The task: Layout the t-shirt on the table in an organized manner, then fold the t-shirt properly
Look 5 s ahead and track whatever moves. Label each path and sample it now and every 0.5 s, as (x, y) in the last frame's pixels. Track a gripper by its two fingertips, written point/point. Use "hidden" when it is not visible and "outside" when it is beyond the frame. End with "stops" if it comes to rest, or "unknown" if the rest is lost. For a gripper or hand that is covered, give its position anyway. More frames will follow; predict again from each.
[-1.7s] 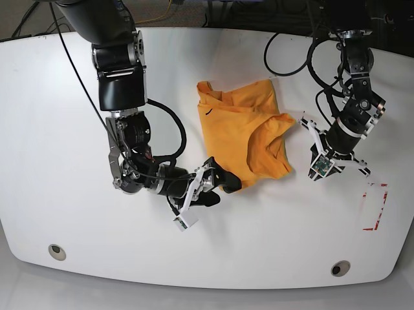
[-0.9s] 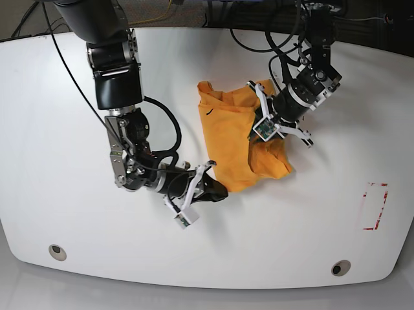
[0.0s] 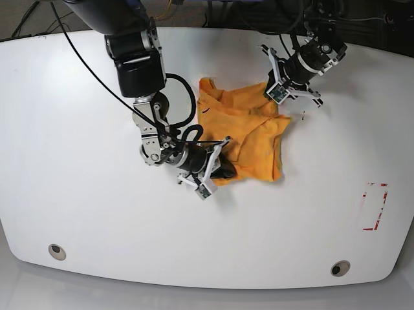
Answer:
orange t-shirt: (241, 132) (232, 119) (228, 116) (224, 115) (223, 114) (227, 115) (232, 120) (234, 123) (234, 123) (232, 120) (231, 119)
robot's left gripper: (266, 100)/(265, 98) (280, 107)/(279, 106) (279, 130)/(277, 129) (253, 130)/(252, 129) (228, 93)/(227, 91) (252, 101)/(251, 100) (261, 129)/(260, 127) (254, 156)/(252, 154) (244, 116)/(243, 114) (241, 100)/(240, 99) (253, 113)/(252, 112)
robot's right gripper: (234, 177)/(233, 178) (214, 160)/(212, 160) (206, 166)/(204, 167) (190, 180)/(189, 181) (187, 161)/(186, 161) (184, 145)/(183, 146) (172, 134)/(171, 134) (169, 166)/(168, 167) (188, 176)/(187, 177) (198, 150)/(197, 150) (192, 127)/(191, 128)

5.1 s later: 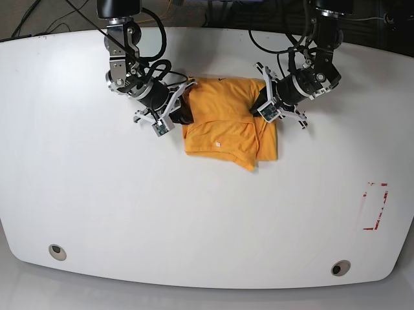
orange t-shirt: (231, 119) (237, 121) (238, 121) (239, 121) (245, 121) (274, 120) (303, 118) (323, 117) (327, 116) (327, 116) (344, 118)
robot's left gripper: (256, 116)/(255, 115) (262, 125)/(260, 123) (260, 144)/(258, 143) (230, 157)/(228, 156) (221, 140)/(219, 139) (240, 138)/(239, 137) (289, 136)/(288, 135) (315, 136)/(314, 135) (282, 143)/(280, 143) (260, 128)/(258, 127) (292, 122)/(291, 122)
robot's right gripper: (190, 124)/(189, 125) (185, 132)/(183, 133) (167, 147)/(166, 147) (166, 142)/(165, 143) (166, 142)/(164, 143) (166, 139)/(165, 140) (167, 137)/(166, 138) (167, 134)/(166, 135) stops

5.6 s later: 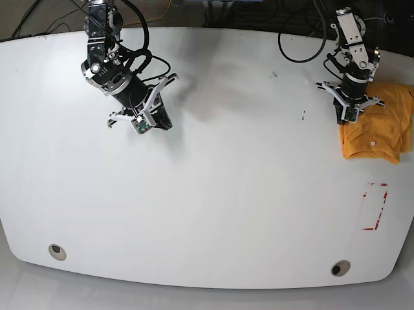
orange t-shirt: (378, 120) (392, 116) (390, 110) stops
robot's left gripper: (341, 125)/(340, 125) (363, 110)/(361, 110) (363, 110)/(361, 109) (329, 137)/(327, 136) (292, 127)/(290, 127) (287, 93)/(286, 93) (288, 58)/(287, 58) (286, 21)/(284, 20) outside outside outside
robot's right gripper: (168, 129)/(167, 130) (169, 131)/(168, 132) (169, 132)/(167, 133) (125, 150)/(124, 151) (90, 138)/(88, 138) (93, 102)/(92, 102) (96, 64)/(95, 64) (107, 21)/(106, 21) outside outside outside

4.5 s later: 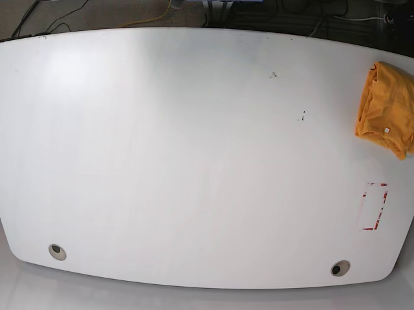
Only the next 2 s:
robot's right gripper: outside outside outside (151, 1)/(150, 1) (148, 10)/(147, 10)

